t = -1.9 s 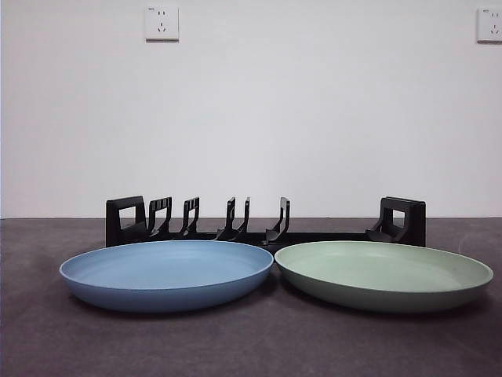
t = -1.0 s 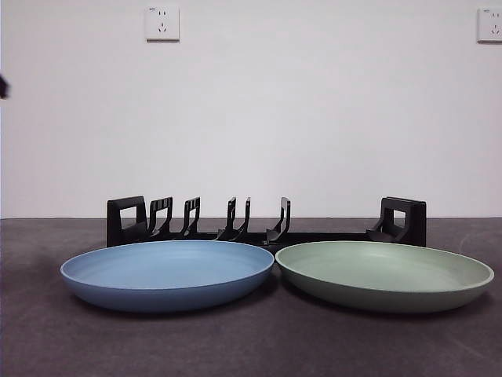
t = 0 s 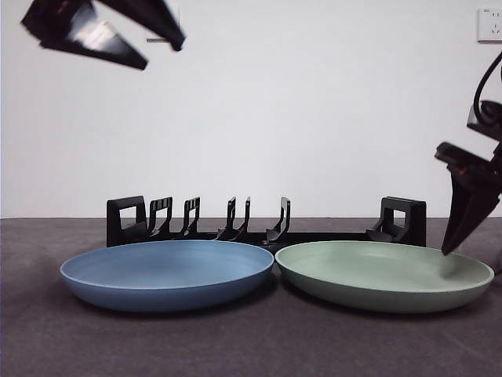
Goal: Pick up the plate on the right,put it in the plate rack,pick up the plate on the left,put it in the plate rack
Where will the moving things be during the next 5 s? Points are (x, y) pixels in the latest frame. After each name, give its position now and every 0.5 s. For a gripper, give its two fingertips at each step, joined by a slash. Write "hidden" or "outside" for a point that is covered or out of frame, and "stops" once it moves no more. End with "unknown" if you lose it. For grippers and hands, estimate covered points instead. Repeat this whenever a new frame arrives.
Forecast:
green plate: (384, 276) (386, 274) (381, 225) (357, 157) (344, 143) (328, 127) (272, 101) (231, 65) (193, 112) (188, 148) (181, 169)
left gripper: (180, 46)/(145, 65) (197, 44)/(163, 60) (232, 83)/(208, 90) (303, 162)/(294, 169) (313, 151)/(304, 160) (324, 137)/(314, 147) (300, 75)/(292, 83) (246, 11)/(240, 12) (203, 61)/(196, 63) (202, 101)/(196, 101) (199, 122)/(190, 123)
right gripper: (444, 253)/(493, 273) (459, 279)/(481, 284) (460, 220)/(471, 225) (442, 158)/(452, 166) (437, 144)/(448, 154) (429, 84)/(444, 99) (447, 0)/(440, 7) outside outside outside outside

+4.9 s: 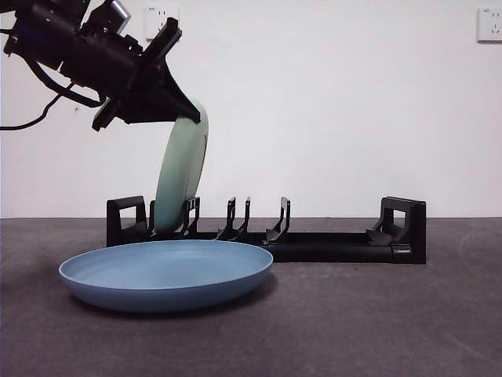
green plate: (181, 167) (180, 176) stops
blue plate: (167, 276) (167, 276) (167, 276) (167, 276) (167, 276) (171, 270) (196, 228) (245, 138) (277, 76) (289, 75) (295, 80)
left gripper: (199, 119)/(192, 119) (199, 127)/(184, 133) (200, 48)/(179, 56) (201, 0)/(176, 9) outside outside outside (247, 54)/(232, 65) (277, 75)/(261, 87) (298, 59)/(283, 71) (334, 35)/(325, 45)
right gripper: outside outside outside (322, 98)/(358, 135) (266, 219)/(295, 240) (265, 272)/(280, 279) (295, 242)/(303, 244) (351, 152)/(359, 158) (391, 90)/(401, 98) (381, 34)/(415, 84) outside

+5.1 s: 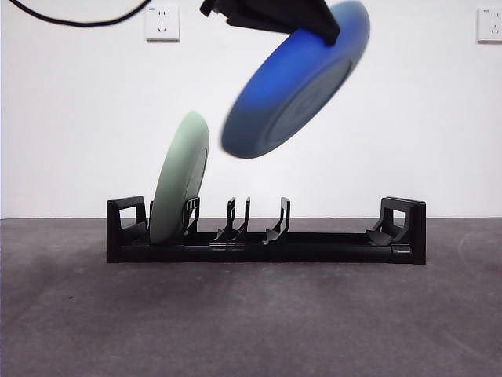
blue plate: (296, 80) (291, 94) (282, 111) (271, 146) (270, 172) (280, 182) stops
left gripper: (338, 31)/(330, 42) (318, 42)/(311, 46) (298, 56)/(291, 58) (289, 92)/(282, 93) (292, 113)/(281, 117) (302, 120)/(279, 135) (322, 31)/(309, 42) (183, 6)/(166, 14) outside outside outside

